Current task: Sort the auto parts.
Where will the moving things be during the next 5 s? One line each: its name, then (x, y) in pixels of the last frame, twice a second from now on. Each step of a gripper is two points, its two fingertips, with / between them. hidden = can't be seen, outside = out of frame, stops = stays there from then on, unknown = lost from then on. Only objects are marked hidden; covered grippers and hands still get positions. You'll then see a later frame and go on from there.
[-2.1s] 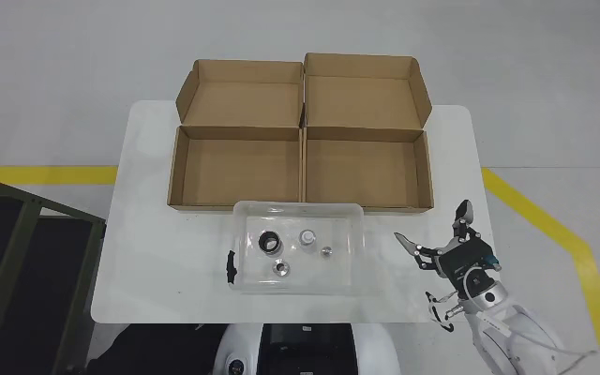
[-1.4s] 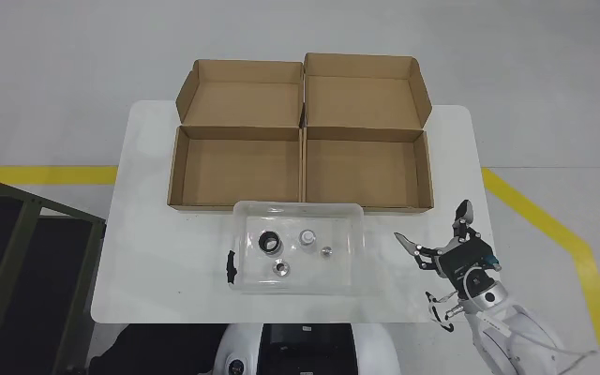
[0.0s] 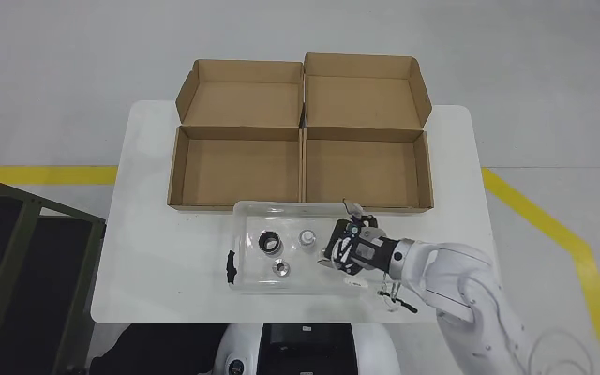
small yellowish bottle with silver cap: (326, 252) hidden hidden hidden hidden hidden hidden hidden (316, 238) (315, 224) (314, 201)
robot's right gripper: (319, 265)/(344, 204) (316, 273)/(335, 213) (317, 267)/(329, 227) (321, 265)/(329, 234) (321, 264)/(328, 238) (322, 260)/(326, 242) (323, 256)/(325, 246) (328, 254)/(331, 243) (321, 248)/(325, 237) (307, 228)/(313, 215) (310, 201)/(317, 187)

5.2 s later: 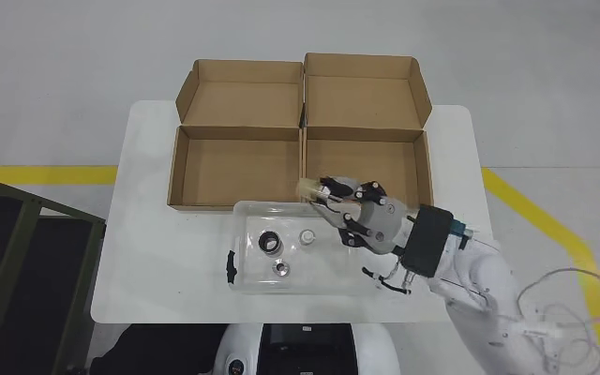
small yellowish bottle with silver cap: (313, 191) (339, 188) (342, 191) (320, 193) (314, 183) (317, 176) (324, 172) hidden hidden hidden hidden
robot's right gripper: (313, 199)/(321, 182) (344, 196)/(354, 175) (347, 200)/(357, 180) (317, 207)/(324, 191) (307, 189)/(313, 177) (311, 179)/(317, 169) (320, 175)/(325, 166) (322, 178)/(327, 171) (323, 178)/(328, 171) (317, 180)/(329, 160) (304, 200)/(322, 160)

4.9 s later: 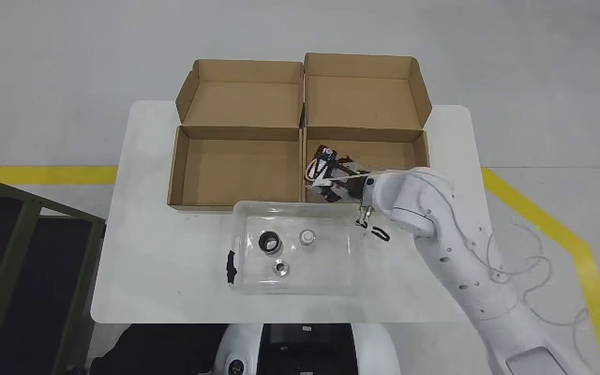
white spray bottle: (307, 238) (307, 238) (307, 238) (307, 238) (307, 238) (307, 238) (302, 241) (295, 229) (303, 213) (322, 206) (326, 202)
robot's right gripper: (306, 190)/(323, 156) (300, 237)/(317, 183) (297, 275)/(310, 214) (298, 271)/(311, 217) (298, 262)/(310, 218) (300, 248)/(304, 231) (294, 251)/(298, 233) (285, 239)/(291, 219) (293, 219)/(303, 195) (311, 218)/(325, 189) (322, 234)/(337, 201)

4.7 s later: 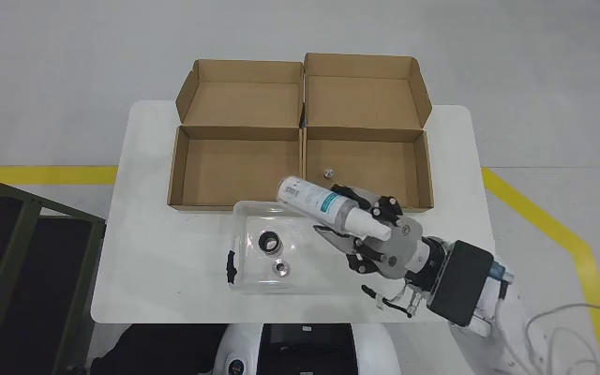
white spray bottle: (330, 206) (324, 199) (318, 193) (324, 179) (343, 172) (355, 168) stops
robot's right gripper: (319, 223)/(334, 192) (318, 235)/(332, 203) (301, 212)/(312, 187) (315, 182)/(327, 163) (339, 175)/(350, 161) (347, 168)/(358, 156) (345, 171)/(355, 160) (338, 176)/(355, 158) (335, 176)/(368, 140) (315, 211)/(349, 151) (298, 254)/(318, 191)

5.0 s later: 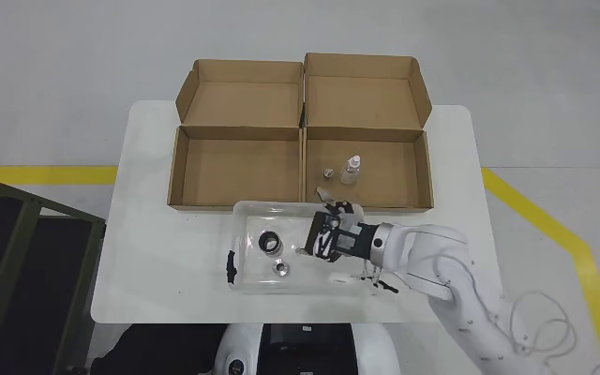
silver metal bushing: (281, 268) (281, 268) (281, 268) (281, 268) hidden hidden hidden (272, 271) (264, 277) stops
robot's right gripper: (298, 254)/(318, 191) (297, 266)/(307, 209) (295, 281)/(298, 229) (288, 288)/(288, 243) (281, 285)/(281, 251) (279, 284)/(279, 254) (280, 278)/(280, 259) (275, 277)/(274, 258) (278, 260)/(278, 259) (276, 262)/(279, 231) (281, 275)/(288, 211)

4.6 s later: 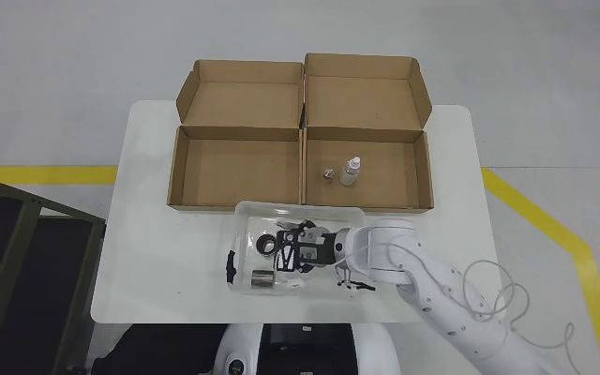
black cylindrical sleeve: (267, 245) (267, 245) (267, 245) (267, 245) (266, 244) (260, 242) (258, 236) (250, 213) (250, 189) (256, 179) (251, 185)
robot's right gripper: (278, 267)/(282, 222) (281, 275)/(288, 211) (273, 275)/(280, 213) (266, 274)/(271, 219) (260, 258)/(263, 231) (254, 259)/(255, 232) (253, 251)/(257, 222) (241, 229)/(249, 196) (240, 207)/(251, 169) (248, 203)/(262, 160) (242, 207)/(252, 165)

